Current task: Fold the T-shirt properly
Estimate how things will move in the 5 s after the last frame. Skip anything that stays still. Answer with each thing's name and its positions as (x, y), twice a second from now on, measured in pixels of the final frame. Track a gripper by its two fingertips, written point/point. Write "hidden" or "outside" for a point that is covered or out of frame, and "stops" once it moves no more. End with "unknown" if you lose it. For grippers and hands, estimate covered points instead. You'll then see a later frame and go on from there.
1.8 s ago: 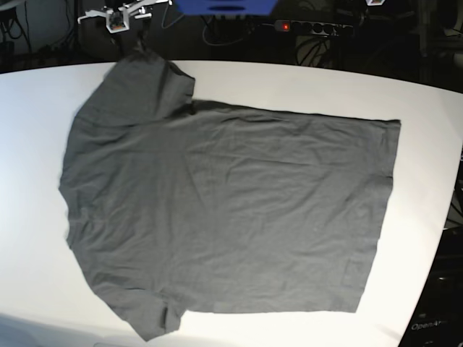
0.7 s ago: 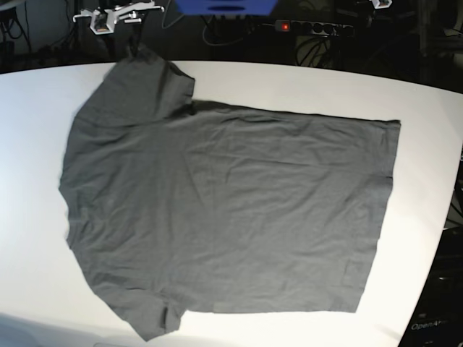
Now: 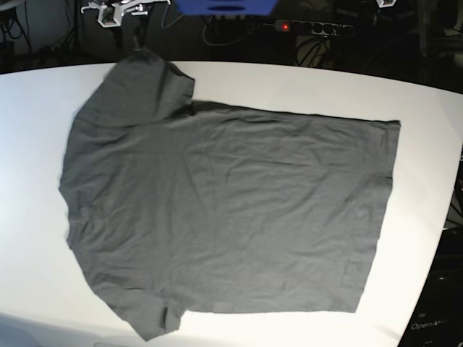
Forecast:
robot's left gripper: (372, 25)/(371, 25) (374, 25)/(373, 25) (374, 25)/(373, 25) (374, 25)/(373, 25) (374, 25)/(373, 25) (374, 26)/(373, 26) (374, 26)/(374, 26) (374, 26)/(373, 26) (374, 15)/(373, 16) (360, 5)/(359, 5) (388, 47)/(387, 47)
robot's right gripper: (134, 47)/(117, 47) (139, 49)/(121, 49) (151, 55)/(134, 56) (148, 53)/(133, 55) (141, 46)/(118, 46) (141, 51)/(119, 51) (148, 51)/(126, 53) (140, 57)/(129, 58) (135, 58)/(134, 59) stops

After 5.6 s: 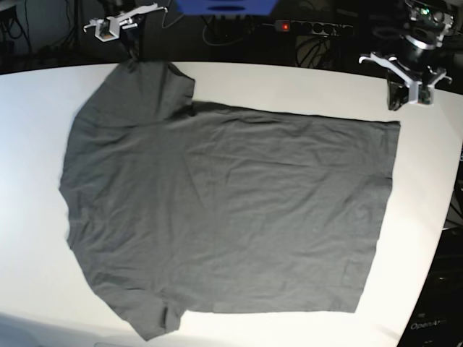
robot's left gripper: (390, 110)/(389, 109) (419, 139)/(418, 139) (420, 137)/(397, 131) (407, 144)/(384, 137) (432, 134)/(410, 131) (426, 126)/(405, 125) (433, 122)/(412, 122) (417, 132)/(396, 130) (411, 135)/(390, 132) (407, 136)/(387, 134) (402, 142)/(383, 141)

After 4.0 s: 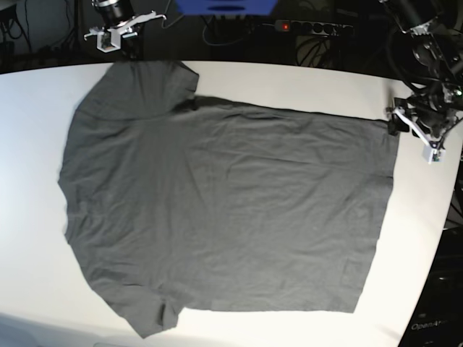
grey T-shirt: (215, 198) (215, 198) (214, 197) (214, 197) (214, 196) (213, 195) (215, 192) (222, 187) (228, 184) (230, 185) (232, 193)
robot's left gripper: (411, 135)/(390, 132) (407, 136)/(387, 134) (402, 142)/(383, 141) (386, 146)/(370, 144) (375, 146)/(373, 146) (374, 139)/(372, 139) (379, 129)/(378, 129) (382, 123)/(380, 123) (390, 117)/(388, 117) (393, 128)/(391, 127) (395, 138)/(393, 138)
robot's right gripper: (135, 66)/(134, 66) (135, 67)/(134, 67) (133, 67)/(132, 67) (133, 68)/(132, 68) (133, 69)/(132, 69) (131, 70)/(130, 70) (127, 65)/(126, 66) (113, 95)/(111, 95) (114, 101)/(113, 102) (114, 127)/(113, 127) (112, 147)/(111, 148)

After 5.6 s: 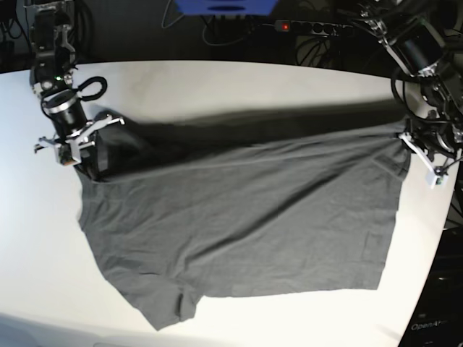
grey T-shirt: (235, 208) (234, 212) (232, 216) (232, 217) (229, 219) (229, 219) (229, 220) (226, 221) stops
robot's left gripper: (408, 144)/(406, 143) (411, 160)/(409, 160) (407, 175)/(405, 175) (409, 188)/(407, 187) (381, 206)/(379, 206) (392, 202)/(390, 201) (406, 211)/(404, 210) (401, 216)/(398, 215) stops
robot's right gripper: (93, 178)/(92, 178) (94, 183)/(92, 183) (94, 180)/(93, 180) (94, 179)/(93, 180) (94, 180)/(93, 180) (93, 187)/(92, 187) (93, 187)/(92, 188) (87, 198)/(86, 198) (104, 211)/(103, 211) (136, 210)/(135, 211) (139, 232)/(138, 233)

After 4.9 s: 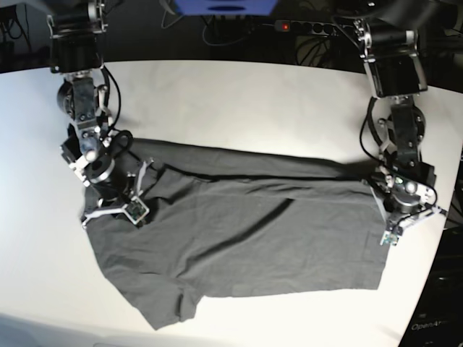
robot's left gripper: (401, 213)/(399, 212) (390, 210)/(388, 209) (389, 214)/(387, 213) (404, 212)/(402, 211) (399, 209)/(397, 208) (401, 213)/(399, 213) (399, 218)/(397, 217) (400, 228)/(398, 227) (401, 237)/(399, 237) (390, 223)/(388, 222) (394, 227)/(391, 226)
robot's right gripper: (140, 224)/(139, 225) (150, 237)/(149, 238) (151, 233)/(150, 234) (151, 230)/(150, 231) (150, 229)/(150, 230) (151, 222)/(150, 223) (143, 221)/(142, 222) (139, 248)/(138, 249) (135, 259)/(134, 260) (129, 263)/(128, 264) (131, 259)/(130, 260)

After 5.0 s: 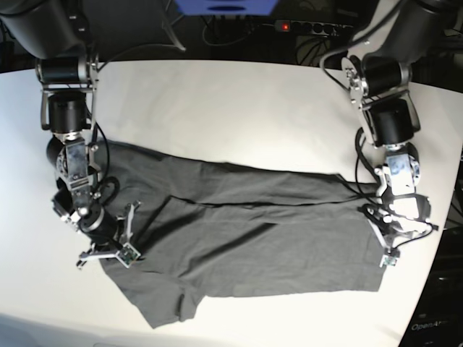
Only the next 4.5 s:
robot's left gripper: (394, 227)/(391, 226) (398, 236)/(385, 232) (380, 199)/(369, 190) (372, 210)/(363, 199) (365, 217)/(357, 205) (365, 212)/(358, 199) (360, 206)/(354, 194) (362, 218)/(356, 206) (360, 208)/(359, 206) (363, 225)/(363, 223)
robot's right gripper: (131, 259)/(130, 260) (131, 254)/(131, 255) (129, 247)/(128, 248) stops

